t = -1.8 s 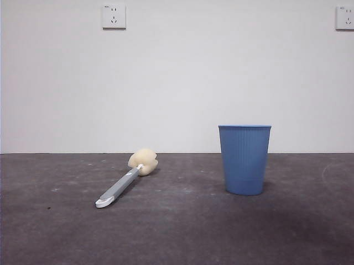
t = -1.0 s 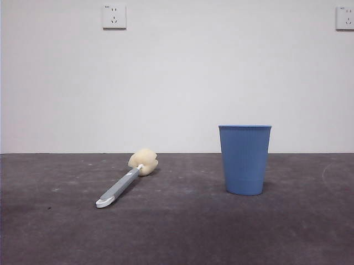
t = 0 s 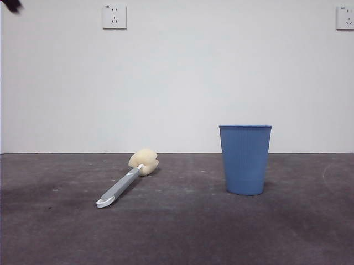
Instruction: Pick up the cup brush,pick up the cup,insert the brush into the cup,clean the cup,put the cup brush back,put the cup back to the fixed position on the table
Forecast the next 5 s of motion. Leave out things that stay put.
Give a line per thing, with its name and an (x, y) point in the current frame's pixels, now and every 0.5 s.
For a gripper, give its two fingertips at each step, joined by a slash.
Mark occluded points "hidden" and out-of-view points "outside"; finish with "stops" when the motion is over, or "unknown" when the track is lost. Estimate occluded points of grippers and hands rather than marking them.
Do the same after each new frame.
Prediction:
cup brush with sponge head and grey handle: (129, 177) (129, 177) (129, 177) (132, 178) (131, 146) (114, 79) (96, 54) (91, 60) (90, 61) (92, 69) (95, 92)
blue ribbed plastic cup: (244, 159) (244, 159) (244, 159) (244, 159) (244, 159) (244, 159) (244, 159) (244, 159) (242, 154) (260, 124) (293, 119)
left gripper: (15, 12)/(20, 8) (74, 151)/(125, 149) (81, 194)/(132, 199) (95, 196)/(120, 199) (99, 162)/(108, 164) (78, 89)/(86, 92) (56, 63)/(62, 65) (48, 67)/(55, 69) (47, 68)/(54, 70) (32, 75)/(37, 78) outside
right gripper: outside outside outside outside outside (287, 62)/(332, 75) (236, 139)/(286, 150) (218, 149)/(263, 157) (218, 155)/(253, 160) (240, 134)/(278, 130) (293, 148)/(314, 134)

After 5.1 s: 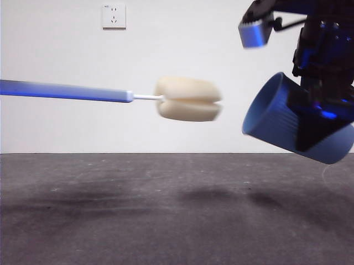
cup brush with sponge head and grey handle: (95, 96) (118, 115) (154, 130) (133, 123) (142, 126) (133, 122) (108, 102) (108, 114) (127, 163) (132, 178) (132, 177)
blue ribbed plastic cup: (298, 119) (282, 121) (258, 138) (270, 134) (263, 131) (278, 122) (295, 76) (292, 32) (284, 26) (273, 28) (253, 68)
left gripper: outside (0, 110)/(3, 114) (64, 122)/(60, 128) (35, 119)/(30, 124) (49, 124)/(44, 129) (43, 124)/(39, 129) (43, 109)/(44, 113) (73, 124)/(82, 127) (99, 177)/(113, 182) (103, 190)/(126, 192) (89, 137)/(131, 130)
right gripper: (300, 150)/(318, 135) (291, 156)/(282, 120) (277, 177)/(253, 132) (285, 171)/(265, 131) (278, 168)/(260, 126) (286, 157)/(275, 119) (287, 100)/(306, 77) (270, 40)/(316, 35) (256, 24)/(309, 30) (246, 27)/(297, 34) (228, 70)/(271, 76)

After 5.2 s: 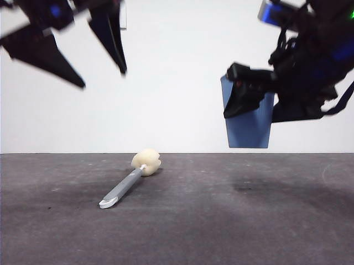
blue ribbed plastic cup: (248, 111) (247, 152) (246, 158) stops
left gripper: (84, 87)/(124, 73) (60, 51)/(101, 31) (59, 52)/(101, 32) (52, 56)/(92, 39) (36, 67)/(66, 56) (51, 60)/(61, 53) (51, 32)/(57, 30) (50, 0)/(54, 0) outside outside outside
right gripper: (225, 115)/(262, 120) (226, 156)/(259, 157) (224, 161)/(259, 161) (229, 131)/(275, 138) (273, 76)/(320, 101) (334, 42)/(353, 59) (345, 54)/(353, 62) (345, 54)/(353, 62) (345, 54)/(353, 62) (345, 54)/(353, 62) (344, 49)/(353, 57)

